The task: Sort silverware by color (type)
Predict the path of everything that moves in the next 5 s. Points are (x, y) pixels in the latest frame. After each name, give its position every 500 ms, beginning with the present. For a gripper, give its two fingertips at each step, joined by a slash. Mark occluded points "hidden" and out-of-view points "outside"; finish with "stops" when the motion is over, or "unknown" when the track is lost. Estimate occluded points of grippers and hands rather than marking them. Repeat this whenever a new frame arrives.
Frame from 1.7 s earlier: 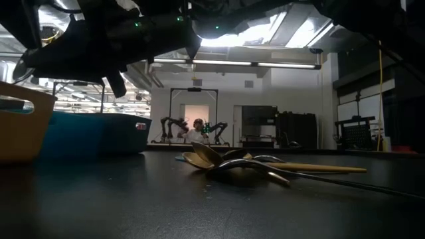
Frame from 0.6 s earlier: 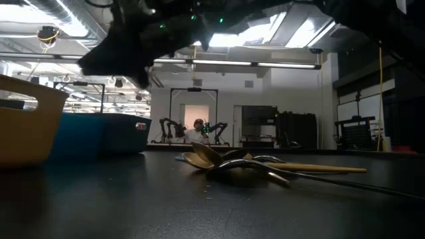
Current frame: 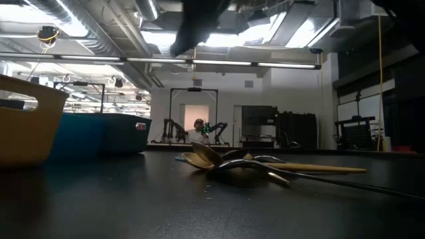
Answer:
left gripper: outside (98, 17)/(104, 13) (109, 23)/(115, 18) (122, 32)/(129, 25) (124, 33)/(131, 26) (124, 32)/(132, 26) (128, 29)/(135, 21) (137, 20)/(145, 10) (141, 15)/(149, 5) (143, 14)/(151, 3) (144, 7)/(152, 1)
right gripper: (171, 52)/(174, 56) (227, 17)/(230, 21) (263, 27)/(267, 30) (296, 46)/(299, 49) (295, 82)/(300, 86) (289, 85)/(295, 90) (287, 84)/(293, 89) (286, 85)/(292, 90) (283, 85)/(289, 90) (281, 85)/(287, 90) (285, 82)/(291, 87)

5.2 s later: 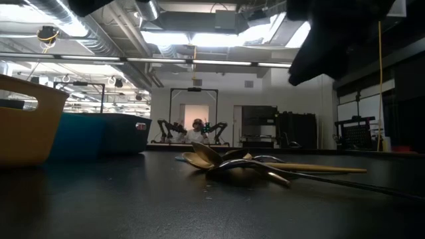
gold spoon: (270, 165) (270, 165) (270, 165) (270, 165) (270, 165) (264, 165) (262, 164) (259, 164) (257, 164) (224, 112) (200, 87)
silver spoon: (309, 177) (309, 177) (309, 177) (309, 177) (309, 177) (307, 177) (305, 177) (304, 177) (303, 177) stops
right gripper: (289, 80)/(294, 86) (309, 90)/(318, 96) (302, 130)/(311, 137) (288, 153)/(295, 159) (293, 161)/(303, 169) (301, 171)/(314, 178) (300, 172)/(312, 178) (300, 173)/(309, 177) (299, 173)/(307, 177) (275, 110)/(280, 115) (251, 88)/(256, 93)

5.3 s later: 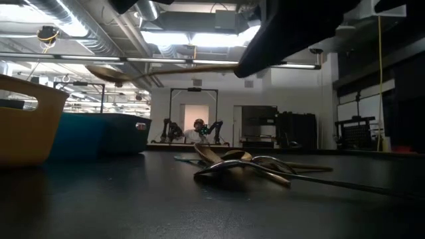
gold spoon: (184, 71) hidden hidden hidden (129, 0) (136, 1) (135, 21) (97, 20) (54, 44) (44, 87) (41, 102)
left gripper: (167, 5)/(174, 0) (169, 6)/(175, 0) (166, 6)/(173, 0) (165, 4)/(171, 0) (167, 9)/(175, 3) (172, 12)/(180, 5) (164, 33)/(170, 27) (132, 32)/(136, 29) (86, 62)/(91, 59) (54, 97)/(59, 95) (43, 110)/(48, 108)
right gripper: (234, 72)/(240, 78) (203, 15)/(209, 19) (198, 3)/(202, 6) outside outside outside outside outside outside outside outside

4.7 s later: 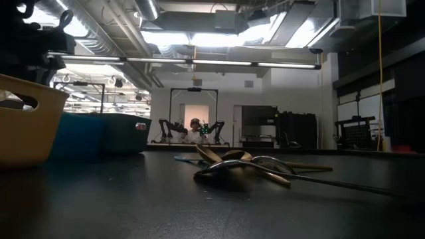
silver spoon: (300, 178) (300, 178) (300, 178) (300, 178) (300, 178) (300, 178) (300, 178) (300, 178) (300, 178) (300, 176) (294, 149)
left gripper: (43, 108)/(48, 106) (44, 110)/(48, 108) (44, 111)/(48, 109) (39, 112)/(52, 108) (33, 112)/(54, 108) (33, 112)/(54, 108) (33, 112)/(54, 108) (33, 112)/(54, 108) (33, 112)/(54, 108) (33, 112)/(54, 108) (36, 111)/(58, 108)
right gripper: outside outside outside outside outside outside outside (266, 144)/(278, 153) (276, 165)/(288, 171) (281, 179)/(291, 184) (279, 156)/(288, 161)

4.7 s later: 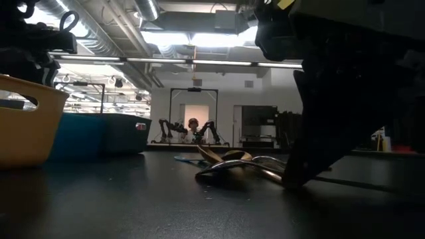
silver spoon: (299, 176) (291, 135) (276, 98) (228, 85) (158, 26) (137, 12) (129, 12) (123, 13) (117, 14) (110, 17) hidden
left gripper: (33, 112)/(54, 108) (37, 111)/(60, 107) (43, 103)/(69, 100) (59, 57)/(102, 55) (91, 7)/(130, 10) (102, 6)/(133, 8) (112, 14)/(127, 15) (116, 16)/(123, 17) (116, 16)/(123, 17) (116, 18)/(122, 18) outside
right gripper: (282, 183)/(292, 188) (277, 142)/(286, 147) (267, 105)/(274, 110) (223, 91)/(229, 95) (147, 25)/(151, 29) (128, 13)/(136, 19) (128, 16)/(136, 23) (129, 19)/(137, 26) (129, 16)/(139, 25) (135, 10)/(146, 20) (154, 4)/(161, 12)

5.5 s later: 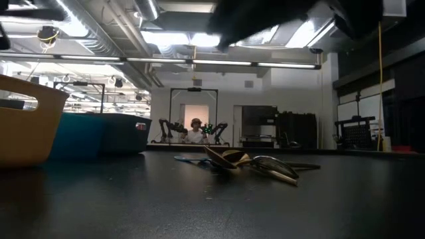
blue plastic utensil: (207, 162) (207, 162) (207, 162) (207, 162) (207, 162) (207, 162) (207, 162) (207, 162) (203, 157) (199, 152) (195, 148)
right gripper: (207, 31)/(221, 50) (215, 55)/(228, 71) (223, 80)/(234, 92) (231, 105)/(240, 113) (191, 104)/(201, 107) (198, 133)/(206, 135) (195, 147)/(201, 150) (202, 161)/(211, 164) (201, 158)/(209, 161) (200, 154)/(207, 157) (199, 152)/(206, 155)

